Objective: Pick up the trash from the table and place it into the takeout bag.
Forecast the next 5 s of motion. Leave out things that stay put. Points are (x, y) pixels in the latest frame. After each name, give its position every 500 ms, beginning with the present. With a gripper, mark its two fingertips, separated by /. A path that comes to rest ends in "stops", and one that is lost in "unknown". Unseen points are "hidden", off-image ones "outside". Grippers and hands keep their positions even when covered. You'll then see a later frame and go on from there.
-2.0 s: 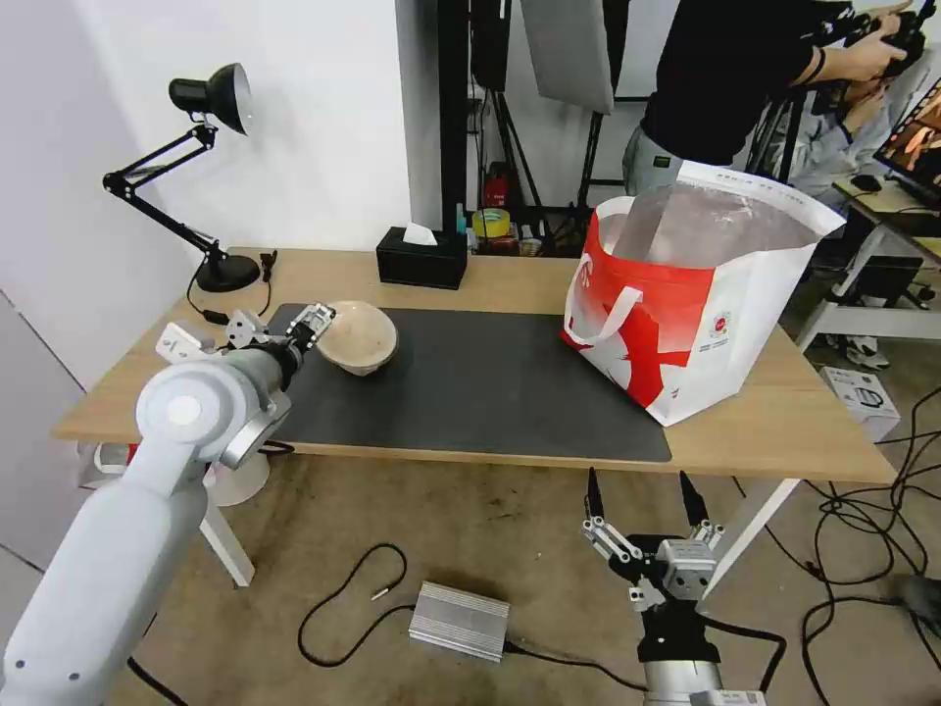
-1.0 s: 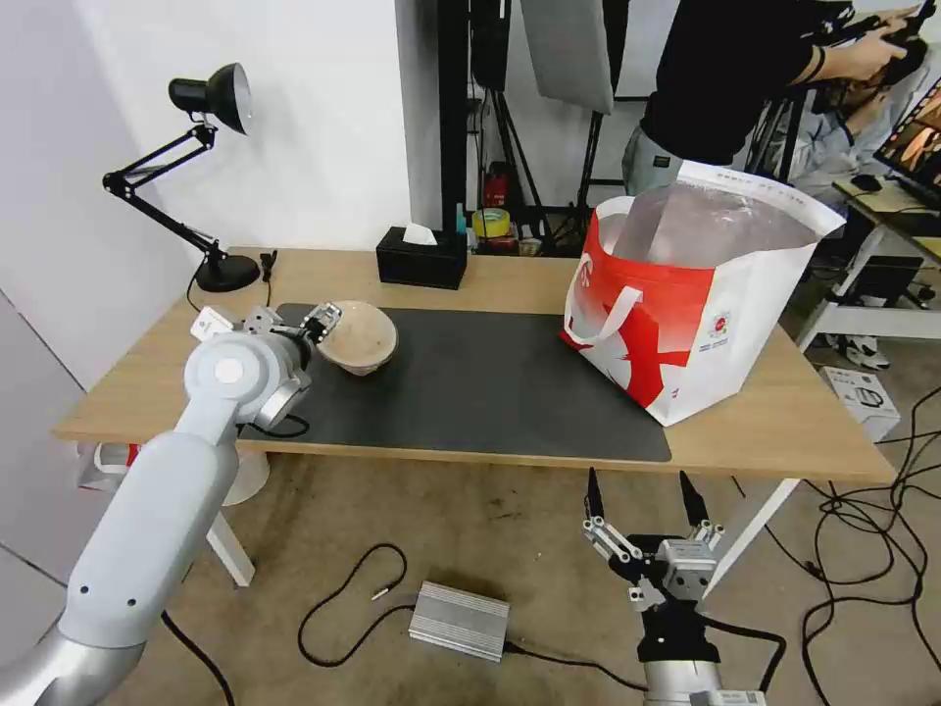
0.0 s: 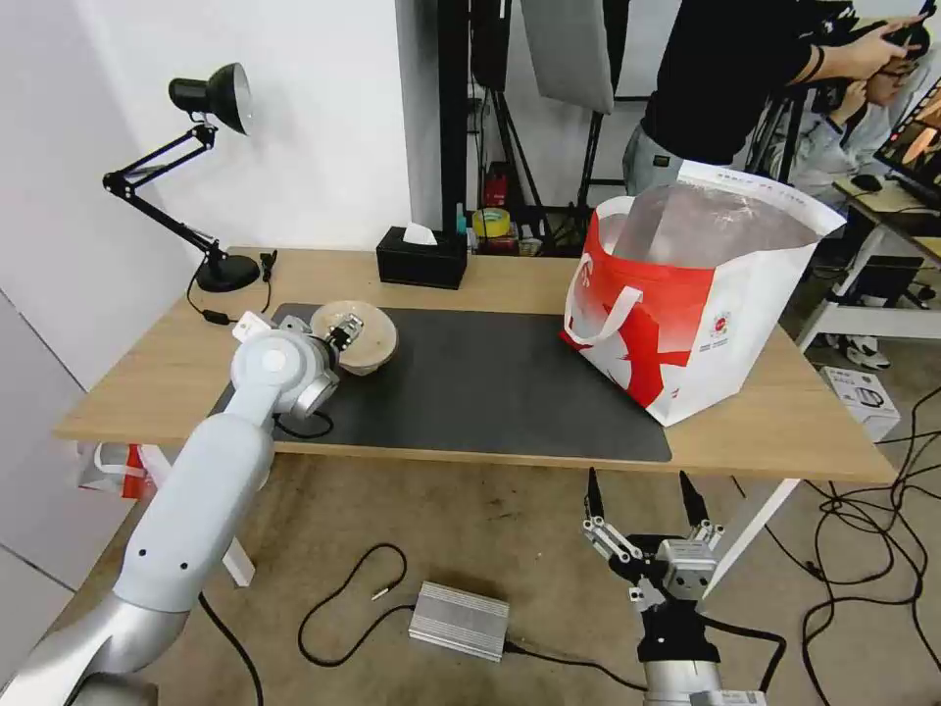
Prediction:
beige round takeout bowl: (354, 338) (354, 338) (354, 338) (360, 334) (366, 330) (374, 315) (382, 298) (434, 235) (496, 169) (553, 141) (608, 142)
robot's left gripper: (327, 370)/(359, 326) (339, 376)/(371, 332) (343, 376)/(375, 333) (349, 368)/(377, 332) (354, 355)/(364, 343) (356, 352)/(357, 352) (358, 332)/(359, 332) (408, 241)/(408, 241) (469, 204)/(469, 203) (521, 167)/(521, 167) (569, 173)/(569, 173)

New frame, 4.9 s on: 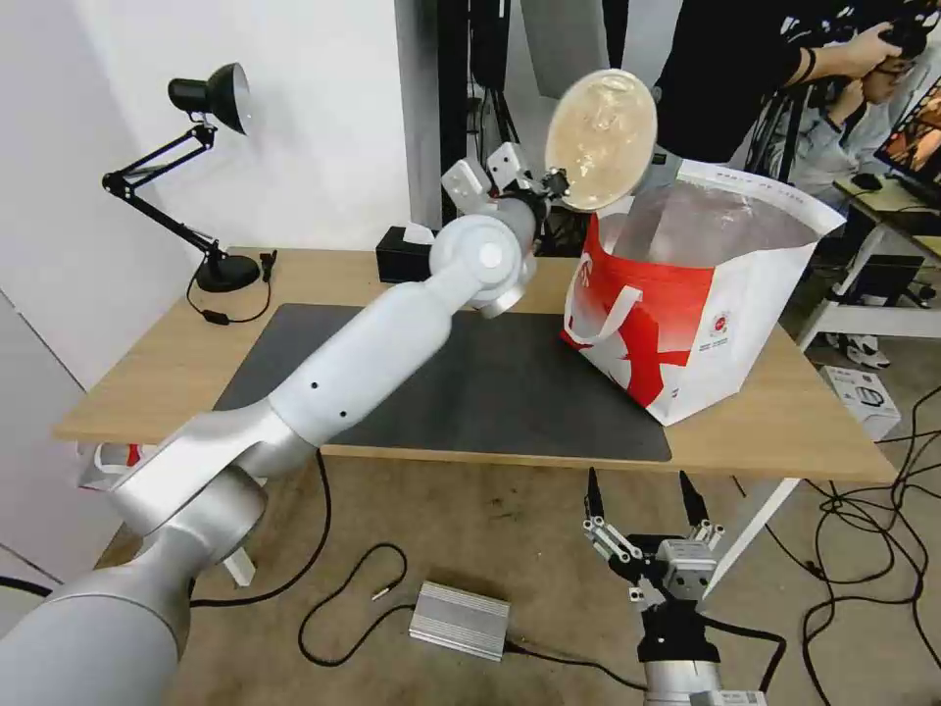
beige round takeout bowl: (600, 140) (642, 151) (665, 169) (653, 195) (653, 211) (667, 286) (670, 304) stops
robot's left gripper: (563, 172)/(563, 172) (606, 182)/(606, 182) (625, 196)/(625, 196) (614, 217)/(615, 217) (613, 227)/(616, 226) (601, 232)/(639, 220) (591, 236)/(653, 218) (527, 105)/(606, 79) (334, 169)/(407, 156) (254, 280)/(336, 273) (211, 395)/(302, 385)

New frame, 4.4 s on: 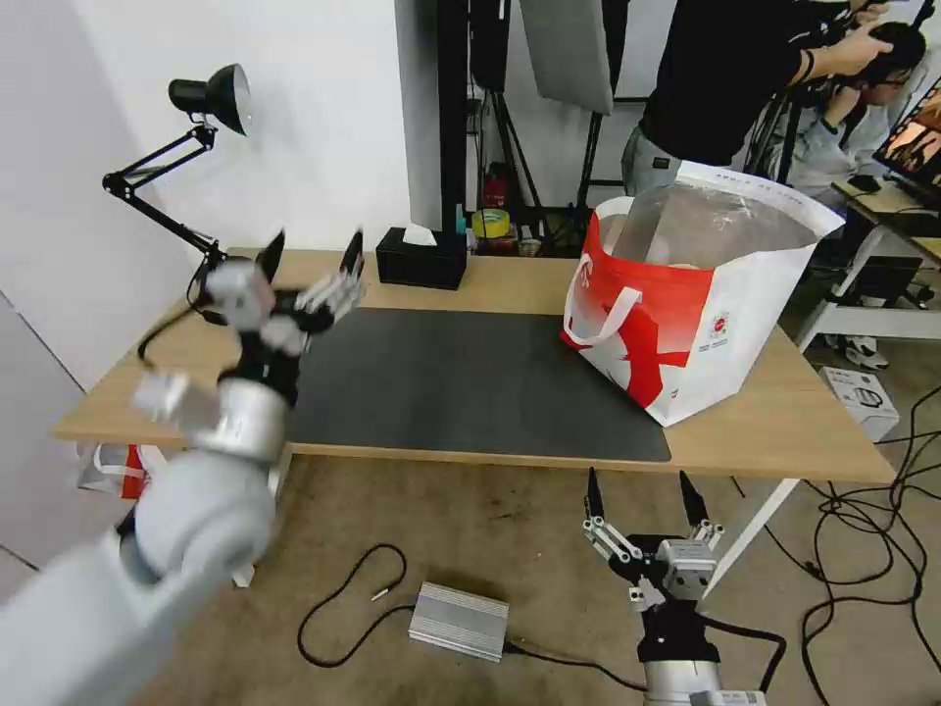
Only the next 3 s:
robot's left gripper: (269, 258)/(350, 253) (215, 375)/(305, 365) (203, 425)/(299, 415) (246, 476)/(336, 470) (250, 483)/(339, 477) stops

